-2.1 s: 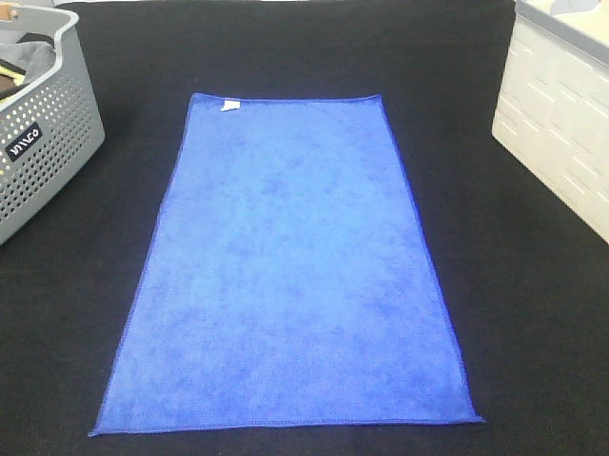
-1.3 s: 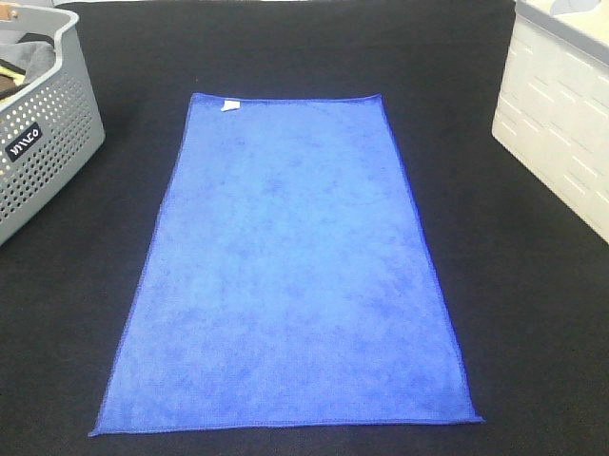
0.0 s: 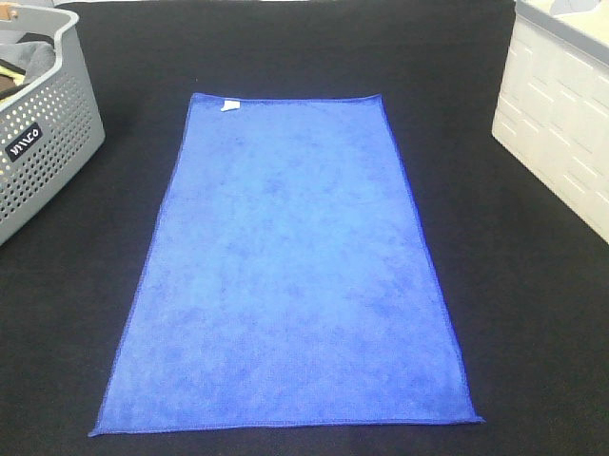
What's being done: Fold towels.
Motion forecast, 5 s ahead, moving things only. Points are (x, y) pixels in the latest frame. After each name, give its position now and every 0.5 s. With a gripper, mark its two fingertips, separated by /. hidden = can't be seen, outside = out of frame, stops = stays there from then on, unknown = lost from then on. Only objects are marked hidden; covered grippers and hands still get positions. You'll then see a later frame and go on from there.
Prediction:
left gripper: outside outside outside outside outside (76, 287)/(27, 317) (132, 330)/(84, 353) (138, 344)/(92, 365) (174, 342)/(134, 362) (161, 353)/(154, 360) (140, 353)/(136, 361)
right gripper: outside outside outside outside outside (534, 288)/(590, 324) (476, 301)/(540, 331) (444, 332)/(500, 361) (402, 348)/(448, 374) (416, 369)/(426, 376) (451, 375)/(457, 382)

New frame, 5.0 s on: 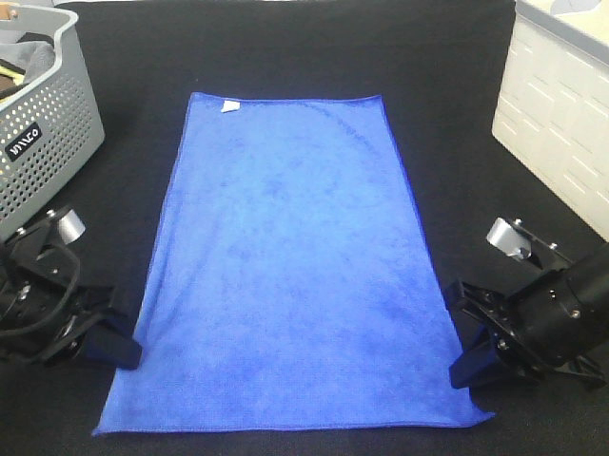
blue towel: (290, 276) (289, 304) (289, 258) (289, 217) (288, 198) (287, 180) stops
left gripper: (140, 353)/(136, 361) (113, 407)/(108, 415) (139, 307)/(134, 314) (167, 215)/(162, 221) (181, 170)/(176, 176) (195, 126)/(190, 132) (198, 106)/(178, 113) (191, 106)/(151, 117) (181, 135)/(143, 151) (167, 187)/(124, 204) (163, 208)/(129, 222)
right gripper: (451, 375)/(457, 382) (475, 421)/(481, 429) (447, 310)/(453, 317) (417, 213)/(423, 218) (400, 177)/(405, 182) (383, 140)/(388, 145) (372, 116)/(398, 127) (370, 111)/(415, 125) (388, 135)/(428, 156) (405, 185)/(445, 207) (399, 200)/(432, 217)

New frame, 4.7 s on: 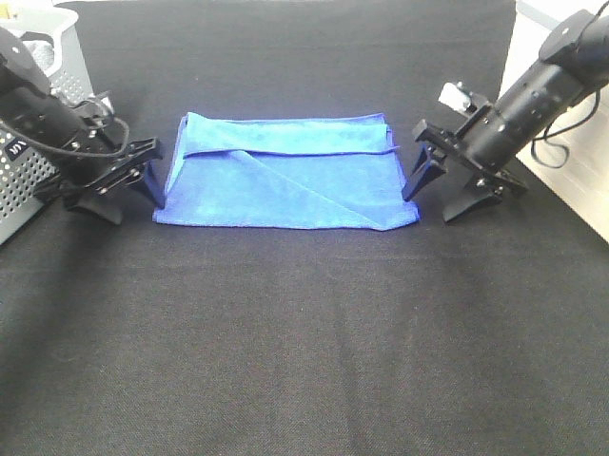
blue towel: (286, 175) (284, 176) (281, 178) (273, 181) (272, 193) (270, 205) (270, 201) (270, 200) (270, 201) (258, 199) (224, 191)
left gripper: (163, 205)/(119, 222) (164, 209)/(134, 222) (165, 213)/(148, 221) (149, 218)/(141, 223) (141, 208)/(135, 213) (134, 198)/(128, 203) (152, 191)/(146, 197) (169, 189)/(127, 204) (181, 194)/(139, 207) (174, 192)/(163, 194) (157, 150)/(148, 154)
right gripper: (405, 199)/(446, 220) (396, 200)/(425, 215) (388, 202)/(403, 210) (388, 198)/(395, 200) (394, 194)/(402, 196) (401, 190)/(408, 193) (384, 179)/(392, 182) (370, 175)/(408, 190) (364, 174)/(418, 196) (365, 176)/(420, 198) (368, 172)/(424, 194)

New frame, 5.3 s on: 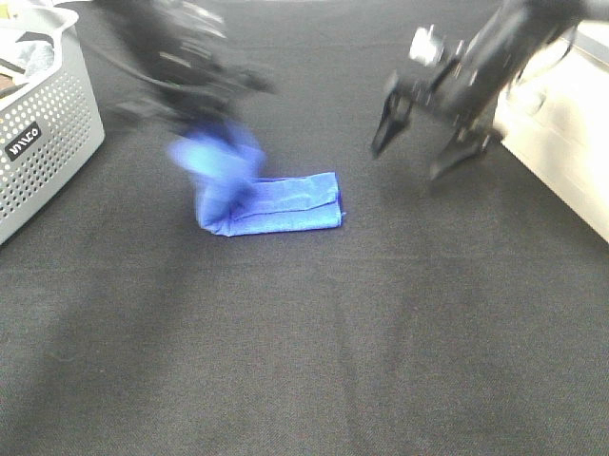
blue towel: (255, 193) (286, 199) (287, 200) stops
left gripper: (231, 142)/(222, 146) (336, 147)/(285, 177) (288, 86)/(235, 123) (220, 32)/(166, 70) (217, 36)/(163, 73) (182, 36)/(132, 68) (76, 20)/(38, 40) outside outside outside outside
right gripper: (374, 154)/(432, 177) (390, 94)/(453, 117) (351, 83)/(405, 120) (285, 103)/(331, 150) (279, 163)/(331, 194) (340, 166)/(396, 186) (400, 123)/(473, 134) (500, 159)/(570, 163) (588, 266)/(607, 276) outside outside

